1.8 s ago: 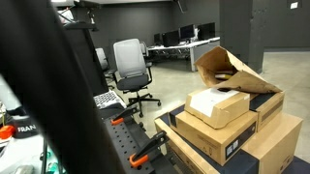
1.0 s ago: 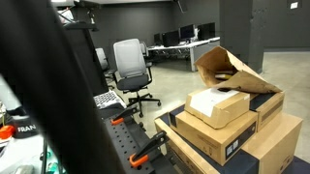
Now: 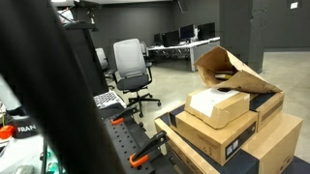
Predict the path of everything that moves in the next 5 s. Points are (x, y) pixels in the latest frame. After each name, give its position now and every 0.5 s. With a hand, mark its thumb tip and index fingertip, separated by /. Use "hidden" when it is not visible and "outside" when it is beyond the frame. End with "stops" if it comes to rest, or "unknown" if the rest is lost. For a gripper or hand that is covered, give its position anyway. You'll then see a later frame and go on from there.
human hand: outside outside outside outside outside (216, 72)/(209, 73) (221, 73)/(215, 75) (222, 75)/(216, 76) (222, 76)/(217, 78) (221, 76)/(215, 79) (217, 75)/(211, 77)

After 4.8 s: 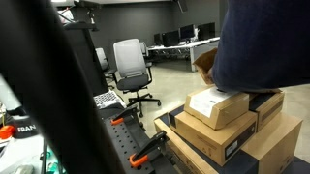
brown paper mailer envelope: (231, 74) (229, 75) (228, 77) (227, 78) (227, 80) stops
human hand: (219, 75)/(213, 78) (214, 73)/(208, 76) (208, 71)/(203, 74) (204, 71)/(199, 75) (200, 72)/(194, 78) (199, 75)/(192, 83) outside outside outside outside outside

